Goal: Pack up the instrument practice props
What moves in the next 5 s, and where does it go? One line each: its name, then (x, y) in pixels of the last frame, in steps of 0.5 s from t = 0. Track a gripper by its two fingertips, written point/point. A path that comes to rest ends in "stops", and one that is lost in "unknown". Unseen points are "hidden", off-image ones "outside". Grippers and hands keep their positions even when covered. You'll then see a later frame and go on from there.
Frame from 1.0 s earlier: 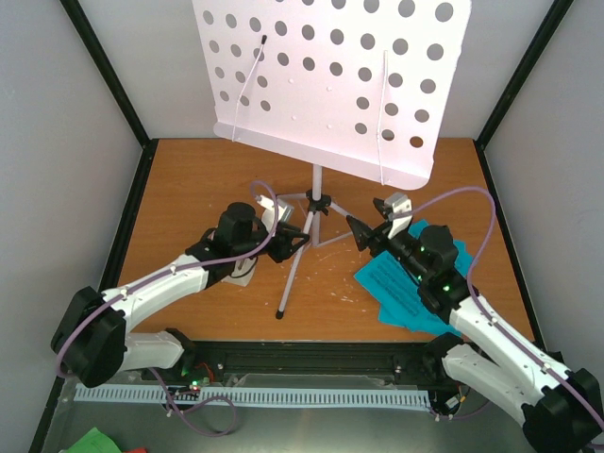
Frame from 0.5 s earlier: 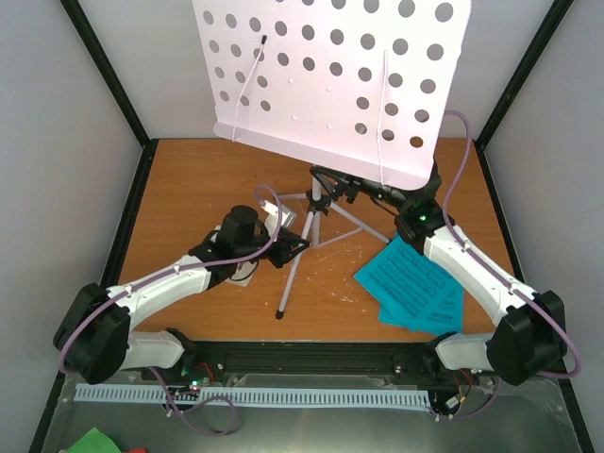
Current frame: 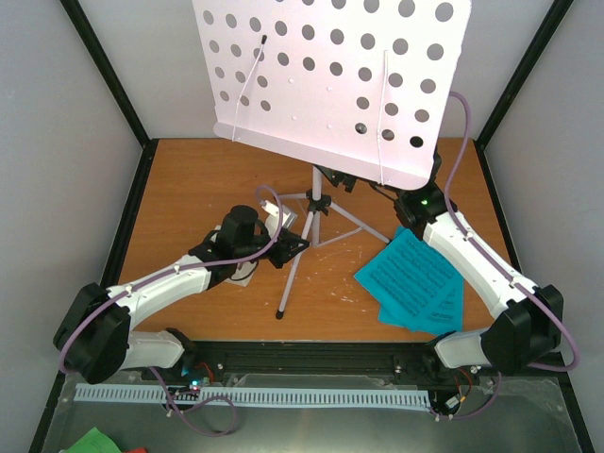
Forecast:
white perforated music stand with tripod: (328, 127) (326, 126) (314, 126) (297, 126) (305, 133) (302, 141) (308, 140) (320, 137) (340, 131) (358, 149) (345, 181)
robot's left gripper: (304, 240)/(307, 242) (304, 239)/(307, 242) (301, 234)/(304, 236) (297, 223)/(300, 227) (299, 227)/(302, 231) (286, 218)/(305, 241) (304, 213)/(322, 235) (314, 209)/(327, 225) (312, 214)/(323, 227) (300, 240)/(310, 250) (297, 259)/(307, 265)
robot's right gripper: (309, 157)/(318, 139) (311, 154)/(315, 146) (303, 156)/(307, 149) (288, 170)/(292, 163) (295, 179)/(299, 171) (293, 189)/(296, 180) (296, 188)/(300, 180) (302, 184)/(307, 177) (310, 176)/(316, 170) (324, 186)/(329, 184) (325, 207)/(330, 208)

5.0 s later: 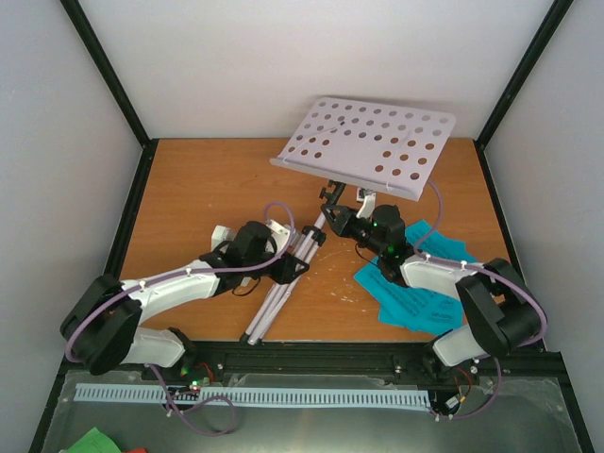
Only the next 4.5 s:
white perforated music stand with tripod: (345, 179) (333, 194) (318, 199) (316, 199) (323, 194) stops
robot's left gripper: (296, 259)/(307, 265) (295, 264)/(305, 268) (282, 269)/(295, 270) (285, 260)/(297, 263) (291, 253)/(304, 257) (294, 243)/(312, 251) (322, 187)/(347, 203) (227, 127)/(254, 128) (146, 208)/(175, 194) (146, 212)/(179, 203)
robot's right gripper: (324, 206)/(329, 207) (337, 215)/(356, 214) (361, 215)/(386, 214) (382, 212)/(414, 209) (378, 216)/(411, 212) (377, 217)/(409, 213) (365, 188)/(401, 178) (403, 155)/(440, 156) (415, 205)/(449, 208) (410, 215)/(445, 213)

